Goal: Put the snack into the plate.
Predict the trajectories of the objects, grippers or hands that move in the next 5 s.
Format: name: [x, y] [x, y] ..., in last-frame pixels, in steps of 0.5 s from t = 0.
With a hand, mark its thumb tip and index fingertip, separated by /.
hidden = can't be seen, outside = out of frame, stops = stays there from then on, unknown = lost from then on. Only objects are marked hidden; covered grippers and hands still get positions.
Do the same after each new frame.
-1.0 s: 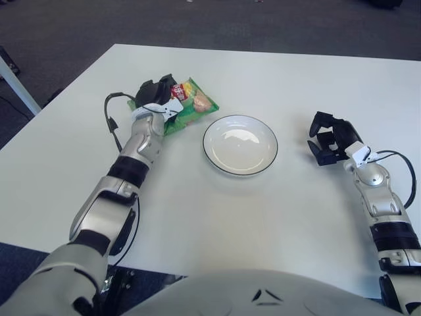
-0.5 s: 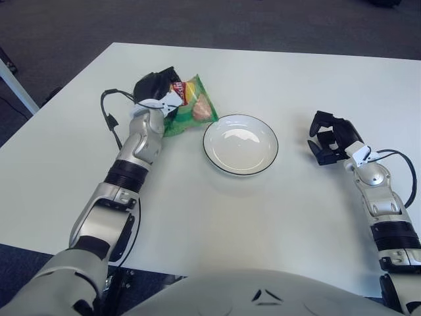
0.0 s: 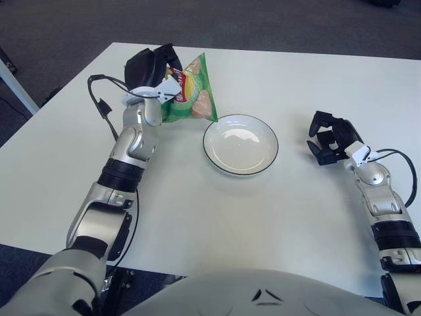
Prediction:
green bag of chips: [178, 90] [179, 89] [179, 89] [183, 86] [195, 85] [210, 93] [231, 117] [232, 118] stops
left robot hand: [171, 74]/[180, 70] [171, 70]/[181, 67] [172, 69]/[181, 67] [176, 66]/[185, 64] [188, 63]/[197, 61] [203, 64]/[211, 64] [229, 69]/[236, 70] [243, 74]/[250, 76] [248, 78]/[256, 80] [242, 80]/[250, 82] [235, 79]/[242, 81]

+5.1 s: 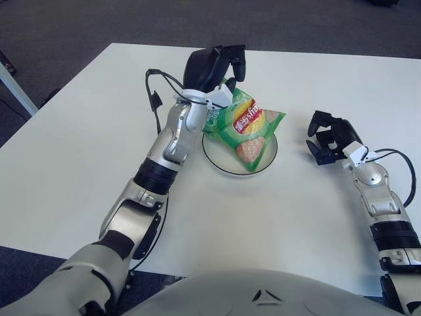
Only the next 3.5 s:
left robot hand: [233, 78]/[240, 80] [211, 74]/[217, 75] [191, 72]/[197, 73] [173, 72]/[179, 72] [167, 96]/[172, 94] [164, 117]/[166, 110] [168, 124]/[169, 109] [170, 127]/[171, 115]

